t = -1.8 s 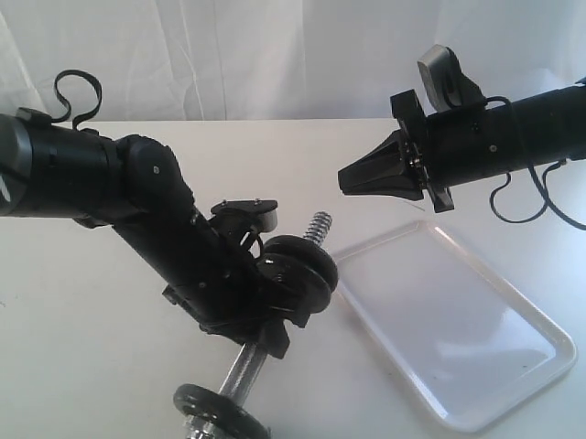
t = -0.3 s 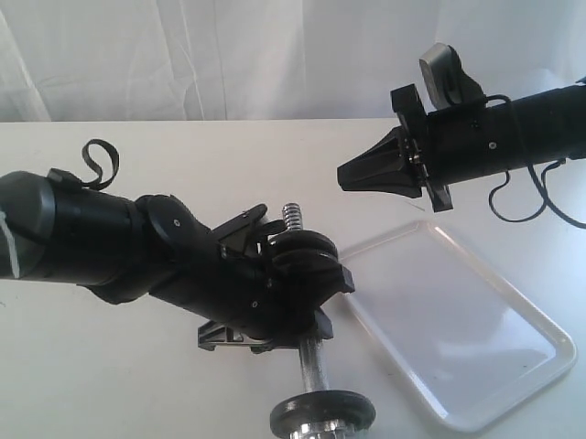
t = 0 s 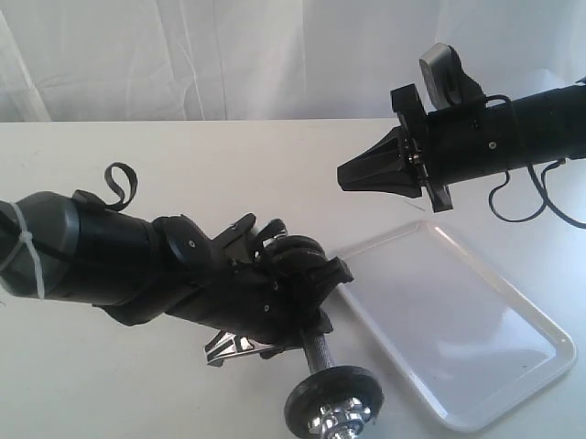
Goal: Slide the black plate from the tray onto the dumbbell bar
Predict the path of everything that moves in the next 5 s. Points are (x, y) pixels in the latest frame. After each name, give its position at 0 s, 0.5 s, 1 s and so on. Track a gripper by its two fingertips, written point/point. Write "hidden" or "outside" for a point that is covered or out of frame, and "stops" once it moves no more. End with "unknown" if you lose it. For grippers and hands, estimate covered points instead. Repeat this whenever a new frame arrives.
dumbbell with chrome bar: (314, 331) (326, 336) (325, 333) (324, 330) (328, 327) (329, 327) (333, 326) (331, 326) (326, 328) stops
black weight plate: (293, 261) (297, 266) (295, 264) (297, 262) (300, 261) (301, 260) (307, 257) (306, 257) (302, 258) stops
robot's left gripper: (302, 335)/(328, 315) (313, 336)/(337, 314) (309, 330)/(333, 308) (308, 329)/(332, 308) (309, 332)/(333, 311) (309, 333)/(333, 312) (312, 335)/(336, 314) (309, 339)/(337, 315) (302, 347)/(335, 317) (298, 350)/(341, 311) (304, 339)/(349, 302)

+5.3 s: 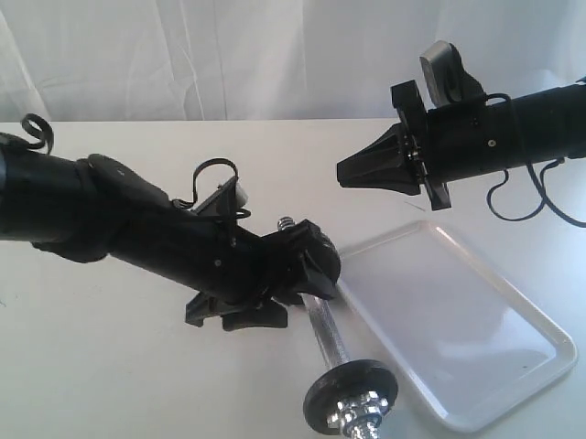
robot's left gripper: (282, 325)/(329, 290) (140, 316)/(181, 315) outside outside outside outside outside outside outside outside outside
robot's right gripper: (335, 176)/(335, 176) (335, 176)/(335, 176) (336, 181)/(336, 181) (339, 191)/(339, 191) stops

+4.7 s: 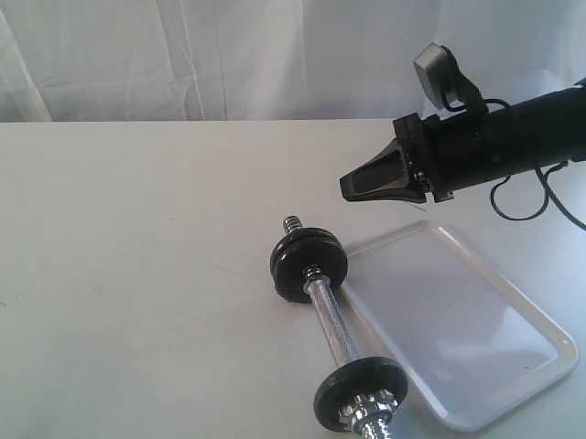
robot's right gripper: (339, 191)/(339, 191) (339, 191)/(339, 191) (339, 191)/(339, 191) (349, 147)/(349, 147) outside outside outside outside (579, 397)/(580, 397) outside outside

